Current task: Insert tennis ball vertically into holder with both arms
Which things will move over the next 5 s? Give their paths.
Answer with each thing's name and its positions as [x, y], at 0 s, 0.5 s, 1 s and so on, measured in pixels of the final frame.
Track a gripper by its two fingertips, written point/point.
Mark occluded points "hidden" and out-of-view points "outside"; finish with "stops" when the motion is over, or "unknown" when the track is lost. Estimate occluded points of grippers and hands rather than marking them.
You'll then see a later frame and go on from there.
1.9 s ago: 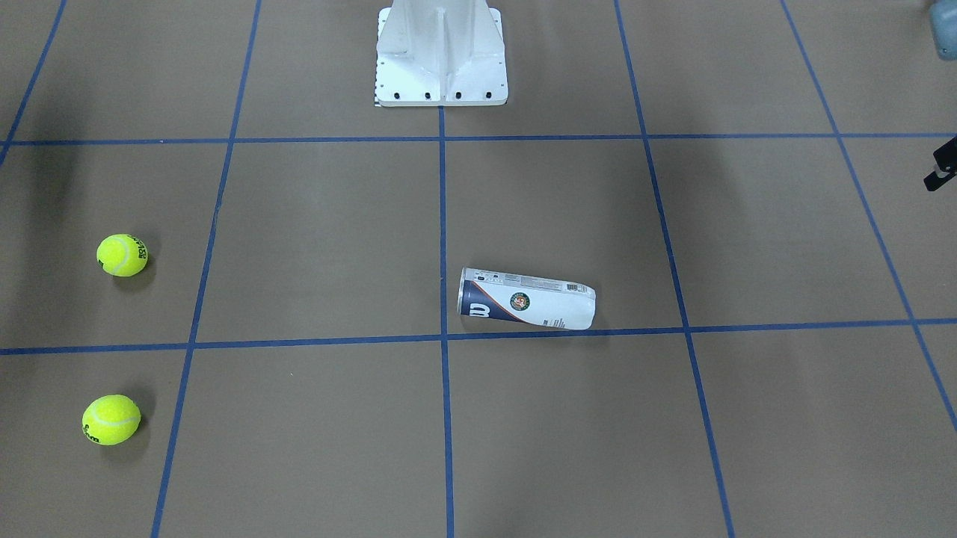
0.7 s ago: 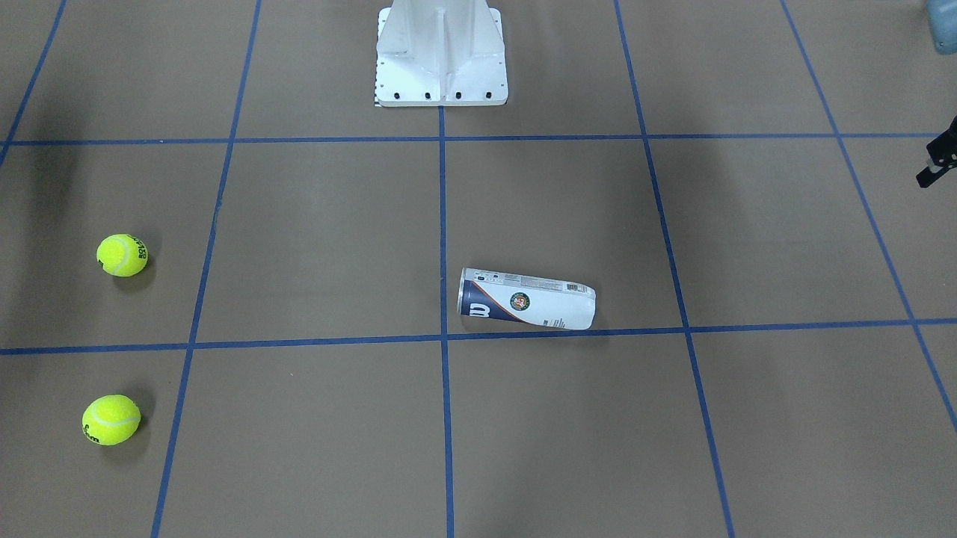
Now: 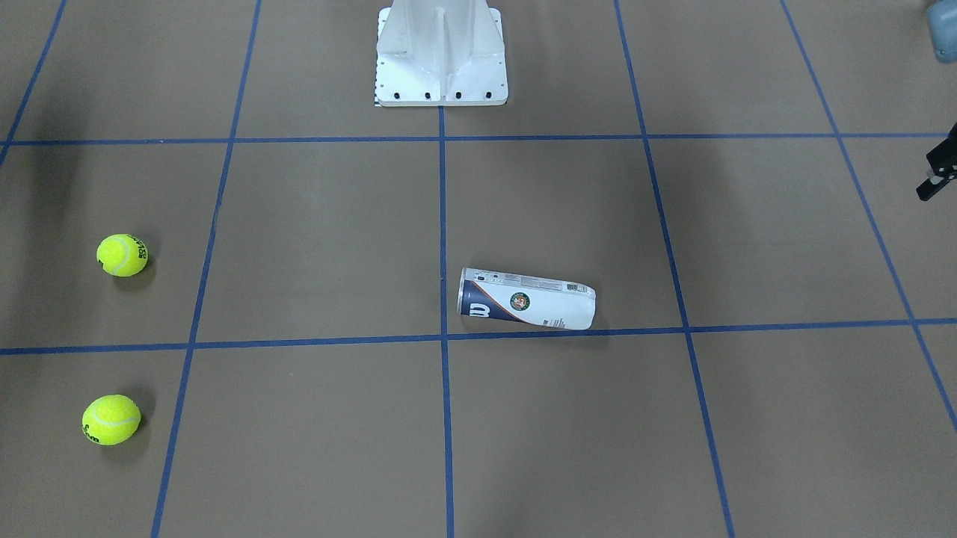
robot's left gripper: outside/[922, 198] outside/[905, 206] [913, 238]/[849, 210] [758, 258]/[702, 217] [606, 253]/[570, 209] [515, 275]/[497, 229] [485, 291]/[475, 247] [461, 302]/[458, 261] [462, 301]/[462, 263] [466, 304]/[466, 266] [468, 307]/[468, 271]

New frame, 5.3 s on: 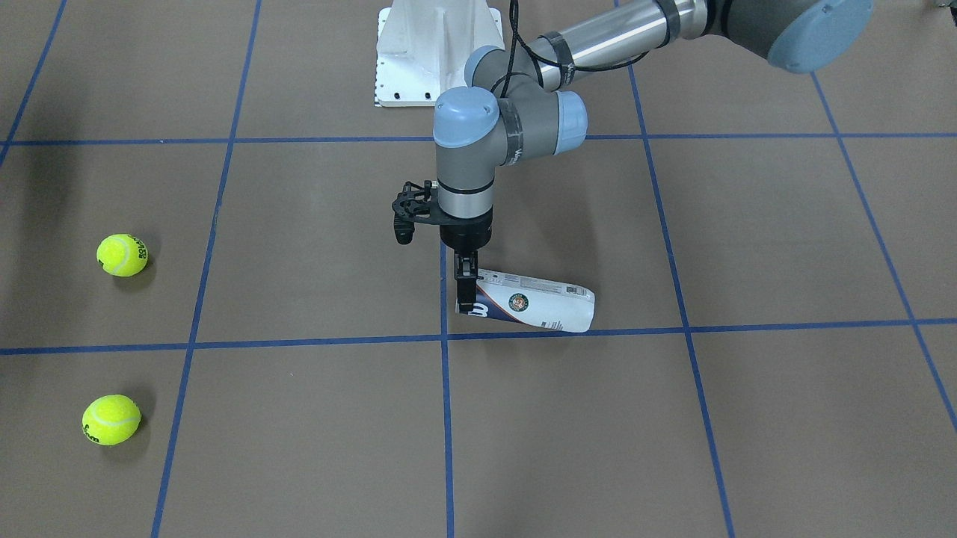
clear tennis ball can with white and navy label: [526, 300] [489, 299] [451, 297] [421, 292] [414, 279] [415, 265] [414, 252] [411, 244] stops
robot's left gripper: [466, 308]/[466, 274] [446, 310]/[445, 279] [412, 314]/[397, 284] [389, 293]/[354, 259] [398, 280]/[354, 241] [432, 268]/[388, 229] [426, 249]/[384, 210] stops
robot's right gripper: outside outside outside outside outside outside [14, 211]/outside [77, 220]/[17, 236] [131, 227]/[73, 239] [148, 232]/[91, 243] [158, 240]/[102, 251]

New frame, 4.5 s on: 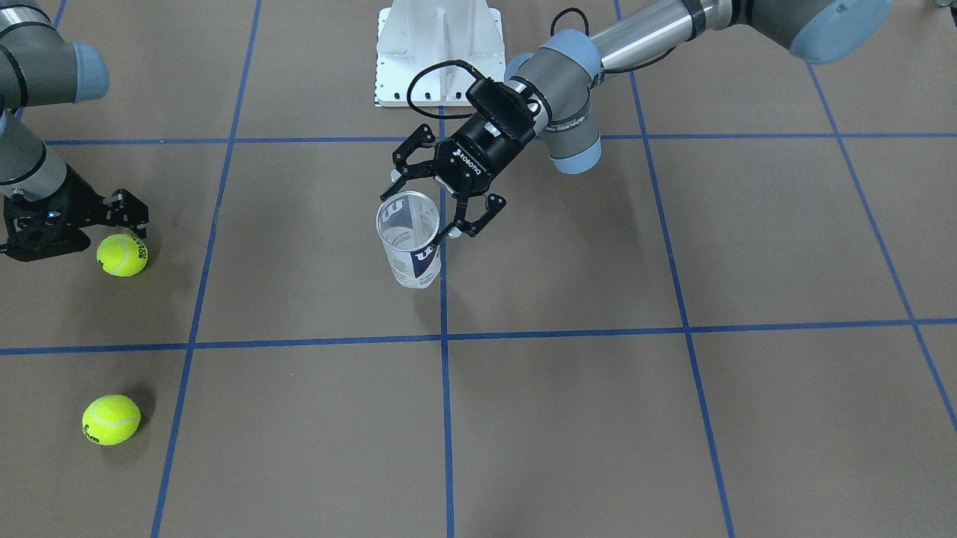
clear tennis ball can with white and navy label: [410, 241] [411, 242] [417, 247] [426, 256] stops
yellow tennis ball: [123, 256] [123, 256] [133, 254] [149, 252] [164, 250] [216, 235] [271, 218] [326, 202] [369, 202] [409, 203] [418, 218]
robot's left gripper: [428, 244]/[385, 202] [429, 245]/[386, 204] [433, 249]/[390, 208] [443, 255]/[399, 215] [455, 266]/[410, 229] [459, 268]/[413, 231] [454, 263]/[409, 227] [452, 260]/[406, 223] stops
robot's right gripper: [148, 232]/[92, 243] [158, 240]/[102, 251] [157, 246]/[113, 253] [173, 244]/[133, 251] [192, 241]/[153, 249] [212, 233]/[170, 241] [284, 210]/[239, 214] [353, 196]/[307, 198] [400, 191]/[354, 192] [433, 200]/[387, 199] [449, 214]/[403, 212]

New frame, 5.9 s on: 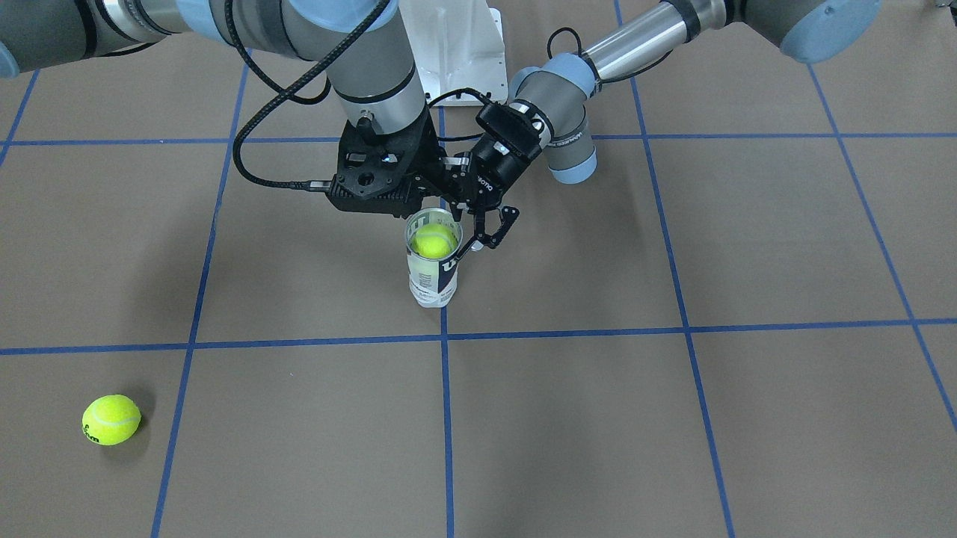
yellow tennis ball: [434, 244] [434, 261] [435, 279] [435, 291] stops
yellow tennis ball: [111, 420] [111, 420] [111, 420] [111, 420] [111, 420] [111, 420] [111, 420] [111, 420] [109, 420] [119, 414] [141, 403]
robot's right gripper: [456, 215]/[401, 212] [460, 213]/[395, 210] [460, 212]/[395, 209] [405, 235]/[341, 228] [249, 317]/[181, 306] [144, 420]/[78, 406] [130, 418]/[65, 407] [148, 407]/[84, 398] [142, 411]/[82, 403] [135, 413]/[91, 408] [151, 411]/[106, 407]

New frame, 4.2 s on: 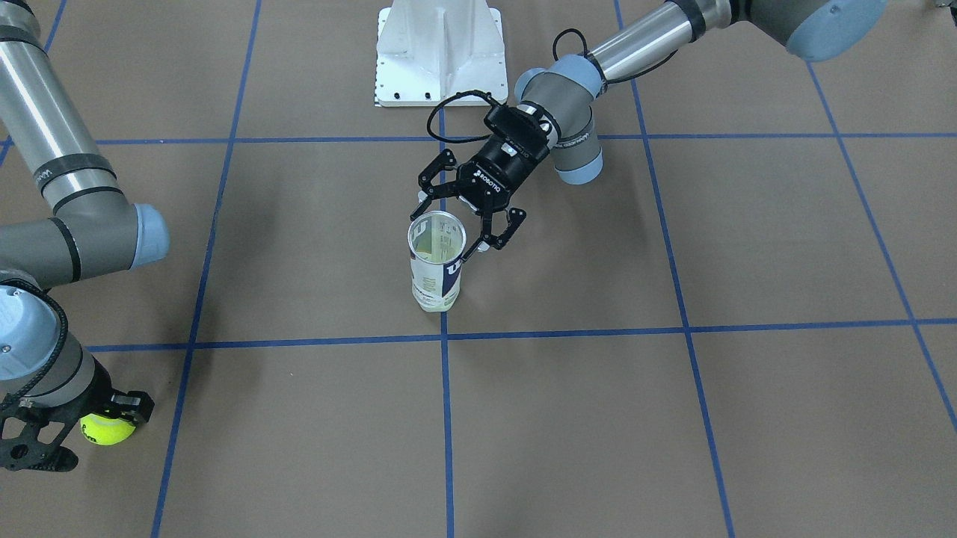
yellow tennis ball: [108, 420] [130, 409] [158, 392] [258, 316] [358, 240] [408, 207] [424, 209] [431, 223] [432, 241] [433, 258] [433, 263]
robot's left gripper: [460, 259]/[414, 221] [460, 259]/[414, 221] [460, 259]/[414, 221] [458, 258]/[412, 220] [458, 258]/[413, 221] [458, 258]/[413, 222] [457, 258]/[413, 221] [458, 258]/[413, 222] [458, 258]/[413, 221] [458, 258]/[412, 220] [472, 242]/[422, 200]
robot's right gripper: [140, 413]/[84, 406] [136, 414]/[92, 409] [182, 385]/[137, 380] [303, 288]/[262, 280] [397, 219]/[356, 214] [430, 199]/[388, 196] [445, 203]/[403, 200] [450, 217]/[408, 213] [457, 221]/[397, 214] [453, 223]/[392, 217] [429, 233]/[368, 225]

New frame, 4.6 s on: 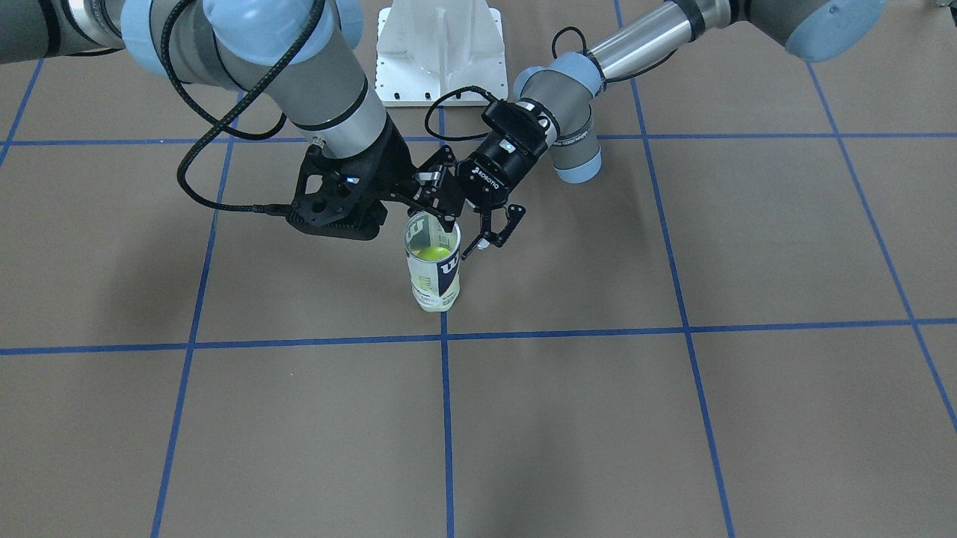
robot's left gripper: [458, 256]/[411, 217] [495, 230]/[445, 187] [590, 189]/[537, 147] [691, 245]/[623, 217] [831, 318]/[755, 313] [920, 301]/[856, 302] [942, 264]/[892, 270] outside/[919, 238] outside/[944, 220] outside outside
robot's right gripper: [448, 225]/[387, 219] [414, 237]/[354, 228] [297, 269]/[237, 261] [163, 307]/[99, 302] [73, 330]/[3, 330] [17, 342]/outside outside outside outside stops

